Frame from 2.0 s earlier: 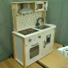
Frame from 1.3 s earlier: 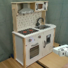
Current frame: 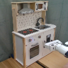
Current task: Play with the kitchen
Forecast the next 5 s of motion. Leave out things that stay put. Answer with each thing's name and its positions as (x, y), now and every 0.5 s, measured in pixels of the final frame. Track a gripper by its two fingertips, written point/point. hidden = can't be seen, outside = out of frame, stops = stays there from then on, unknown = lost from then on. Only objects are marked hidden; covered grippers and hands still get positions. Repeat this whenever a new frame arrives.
gripper: (46, 42)/(51, 40) (44, 41)/(49, 39) (43, 40)/(47, 39) (42, 40)/(46, 38) (42, 38)/(46, 37) (43, 38)/(47, 36) (43, 38)/(47, 36) (42, 37)/(46, 35) (41, 37)/(44, 35) (39, 38)/(42, 35) (38, 38)/(41, 35)

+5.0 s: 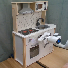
gripper: (38, 38)/(41, 35) (39, 36)/(39, 36) (39, 36)/(39, 36) (39, 36)/(39, 36) (39, 36)/(39, 36) (39, 36)/(39, 36) (38, 36)/(41, 37) (37, 38)/(41, 37) (38, 38)/(41, 37) (38, 39)/(42, 38) (39, 39)/(43, 38)

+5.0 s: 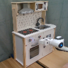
gripper: (39, 39)/(43, 38) (40, 40)/(44, 39) (41, 41)/(46, 40) (43, 37)/(47, 37) (45, 31)/(49, 32) (47, 25)/(51, 28) (49, 21)/(53, 25) (51, 18)/(54, 23) (51, 17)/(54, 22) (51, 17)/(53, 22) (50, 16)/(51, 22)

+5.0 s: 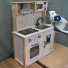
gripper: (50, 16)/(51, 22) (49, 15)/(50, 21) (48, 15)/(49, 21) (48, 15)/(48, 21) (47, 17)/(47, 22) (46, 18)/(45, 23) (45, 20)/(43, 24) (44, 22)/(43, 25) (44, 25)/(43, 27) (44, 27)/(42, 29) (43, 28)/(42, 31)

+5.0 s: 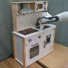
small steel pot: (42, 28) (42, 28) (42, 28) (43, 28) (43, 25) (40, 23) (36, 23) (33, 24) (30, 25) (28, 26) (27, 28)
gripper: (43, 28)/(42, 31) (42, 29)/(42, 30) (41, 30)/(41, 30) (42, 29)/(42, 29) (43, 26)/(43, 26) (40, 24)/(40, 24) (37, 24)/(37, 24) (34, 25)/(34, 25) (32, 26)/(32, 26) (31, 28)/(31, 28) (29, 30)/(29, 30)

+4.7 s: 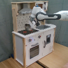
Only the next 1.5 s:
small steel pot: (28, 27) (27, 28) (26, 28) (25, 30)
gripper: (30, 28)/(30, 28) (29, 30)/(29, 30) (28, 30)/(28, 30) (26, 30)/(27, 31)

